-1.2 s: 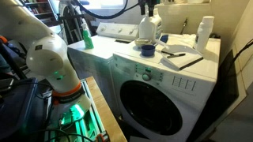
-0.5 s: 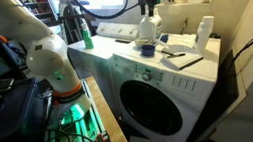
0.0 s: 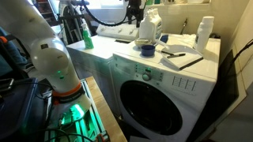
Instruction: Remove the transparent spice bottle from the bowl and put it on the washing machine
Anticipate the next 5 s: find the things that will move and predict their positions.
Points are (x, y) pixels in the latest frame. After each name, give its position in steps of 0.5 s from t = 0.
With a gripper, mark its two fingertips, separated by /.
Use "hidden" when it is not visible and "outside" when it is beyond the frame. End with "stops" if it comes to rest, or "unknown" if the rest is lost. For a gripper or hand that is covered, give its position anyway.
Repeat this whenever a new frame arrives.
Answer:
gripper: (138, 28)/(131, 25) (138, 35)/(131, 32) (136, 34)/(132, 31) (135, 35)/(133, 31) (136, 37)/(134, 33) (137, 40)/(136, 36) (139, 43)/(137, 39) (139, 43)/(138, 40) (140, 44)/(139, 41) (138, 45)/(138, 42) (137, 44)/(137, 42)

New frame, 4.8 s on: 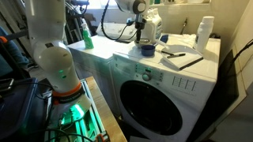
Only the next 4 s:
transparent spice bottle: (143, 41) (142, 41) (139, 32) (135, 31) (129, 35) (124, 40) (126, 43) (127, 44) (127, 45)
gripper: (137, 44)/(137, 42) (137, 43)/(136, 41) (135, 31)/(135, 28) (131, 28)/(131, 24) (125, 31)/(126, 28) (121, 36)/(122, 33) (123, 39)/(124, 36) (124, 41)/(125, 38) (127, 38)/(128, 33)

